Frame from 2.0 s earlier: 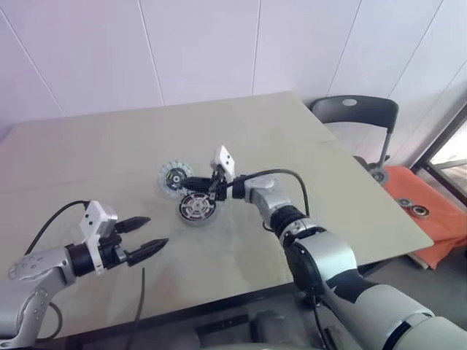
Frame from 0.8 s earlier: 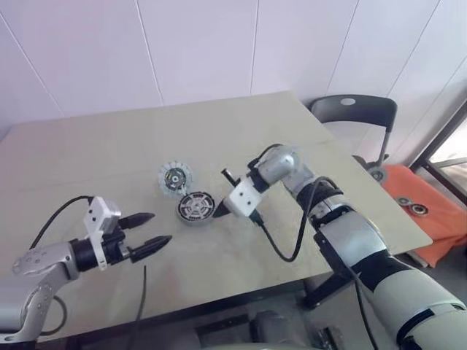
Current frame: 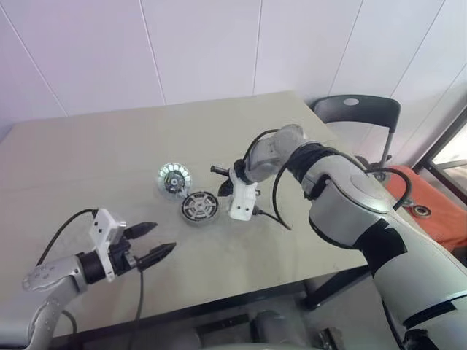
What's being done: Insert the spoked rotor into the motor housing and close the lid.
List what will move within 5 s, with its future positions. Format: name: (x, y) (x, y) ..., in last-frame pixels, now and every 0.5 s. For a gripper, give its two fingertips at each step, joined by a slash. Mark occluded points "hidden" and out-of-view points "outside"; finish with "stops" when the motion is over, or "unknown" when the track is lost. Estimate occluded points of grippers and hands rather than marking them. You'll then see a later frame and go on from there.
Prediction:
spoked rotor: (199, 206) (199, 206) (199, 206) (199, 206) (199, 206) (199, 206) (199, 209) (202, 213) (209, 216) stops
round motor housing: (199, 209) (199, 209) (199, 209) (199, 209) (199, 209) (199, 209) (199, 212) (202, 215) (209, 219) stops
round gray motor lid: (174, 181) (174, 181) (174, 181) (174, 181) (174, 181) (174, 181) (170, 187) (177, 188) (195, 183) (201, 183) (199, 183)
left gripper: (158, 224)/(177, 244) (158, 220)/(177, 239) (157, 219)/(177, 237) (157, 218)/(177, 237) (158, 217)/(178, 236) (160, 217)/(180, 236) (161, 216)/(181, 235) (163, 215)/(183, 233) (164, 216)/(185, 233) (165, 215)/(185, 233) (167, 212)/(186, 230)
right gripper: (217, 194)/(220, 196) (211, 197)/(214, 199) (212, 201)/(217, 205) (209, 199)/(218, 206) (208, 203)/(218, 209) (207, 207)/(217, 211) (210, 211)/(217, 215) (214, 213)/(220, 218) (211, 213)/(217, 219) (197, 215)/(202, 219) (207, 218)/(212, 222)

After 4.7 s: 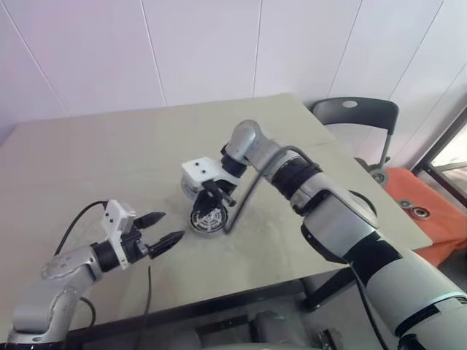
spoked rotor: (209, 217) (208, 217) (210, 218) (210, 217) (210, 217) (208, 217) (204, 218) (190, 225) (189, 217) (190, 211) (191, 208)
round motor housing: (209, 219) (208, 219) (210, 220) (210, 220) (210, 219) (208, 219) (204, 220) (190, 227) (189, 219) (190, 213) (191, 211)
round gray motor lid: (199, 183) (199, 183) (195, 185) (196, 184) (197, 184) (196, 184) (202, 182) (204, 190) (213, 184) (214, 181) (215, 180)
right gripper: (194, 215)/(199, 219) (216, 220)/(221, 224) (222, 217)/(227, 222) (225, 211)/(229, 216) (227, 211)/(230, 216) (224, 214)/(228, 219) (218, 215)/(223, 219) (204, 223)/(208, 229) (196, 219)/(200, 228) stops

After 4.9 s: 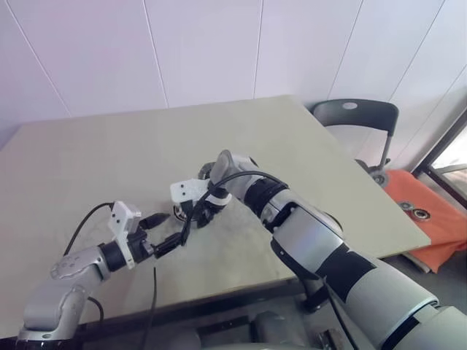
spoked rotor: (191, 209) (190, 208) (190, 208) (188, 208) (191, 206) (198, 208) (209, 216) (204, 216) stops
round motor housing: (191, 211) (190, 210) (190, 210) (188, 210) (191, 208) (198, 210) (209, 218) (204, 219) stops
round gray motor lid: (215, 180) (215, 179) (215, 179) (214, 179) (223, 184) (228, 188) (239, 198) (235, 198) stops
left gripper: (171, 214)/(188, 231) (150, 206)/(168, 229) (143, 204)/(161, 229) (146, 205)/(165, 230) (149, 206)/(168, 229) (152, 203)/(171, 226) (155, 200)/(173, 222) stops
right gripper: (195, 217)/(198, 227) (202, 210)/(206, 216) (204, 208)/(209, 213) (202, 208)/(208, 213) (203, 209)/(209, 214) (208, 210)/(214, 216) (220, 218)/(225, 224) (215, 219)/(220, 225) (211, 219)/(217, 225) (210, 216)/(215, 221) (208, 212)/(214, 218)

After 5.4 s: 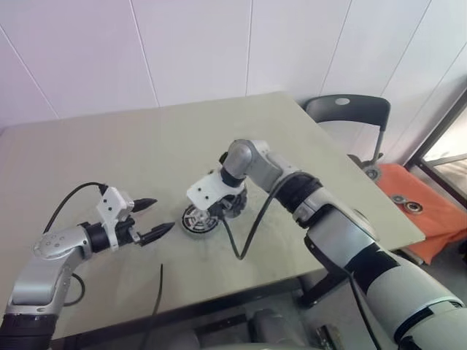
left gripper: (158, 200)/(176, 222) (157, 200)/(175, 223) (156, 200)/(174, 222) (156, 200)/(174, 222) (156, 199)/(174, 222) (156, 199)/(174, 222) (156, 200)/(174, 223) (156, 201)/(174, 224) (161, 199)/(177, 223) (170, 208)/(182, 236) (173, 216)/(184, 245)
right gripper: (207, 209)/(212, 214) (196, 204)/(201, 209) (185, 210)/(190, 214) (186, 216)/(191, 220) (189, 215)/(193, 219) (191, 214)/(196, 219) (194, 187)/(197, 190) (199, 151)/(200, 154) (250, 157)/(250, 160) (267, 186)/(268, 189) (254, 195)/(255, 198)

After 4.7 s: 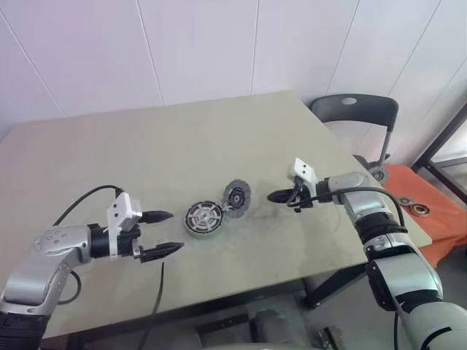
round gray motor lid: (238, 199) (238, 199) (233, 199) (228, 199) (219, 200) (206, 205) (204, 212) stops
left gripper: (174, 215)/(185, 244) (173, 217)/(184, 246) (172, 216)/(183, 244) (170, 215)/(182, 243) (169, 215)/(182, 242) (169, 213)/(183, 240) (167, 213)/(180, 239) (164, 212)/(179, 238) stops
right gripper: (267, 196)/(268, 199) (245, 195)/(246, 198) (240, 197)/(241, 200) (235, 199)/(236, 202) (223, 201)/(224, 204) (204, 204)/(206, 206) (198, 211)/(200, 214) (196, 215)/(197, 218) (196, 215)/(197, 218) (197, 203)/(198, 206) (200, 189)/(201, 192)

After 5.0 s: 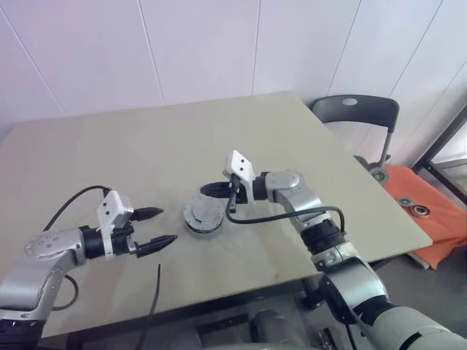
right gripper: (200, 189)/(201, 192) (203, 189)/(198, 203) (198, 199)/(194, 217) (198, 201)/(191, 229) (201, 200)/(192, 229) (202, 198)/(191, 227) (203, 200)/(194, 227) (203, 200)/(196, 224) (202, 199)/(196, 223) (202, 199)/(196, 222) (204, 200)/(199, 222)

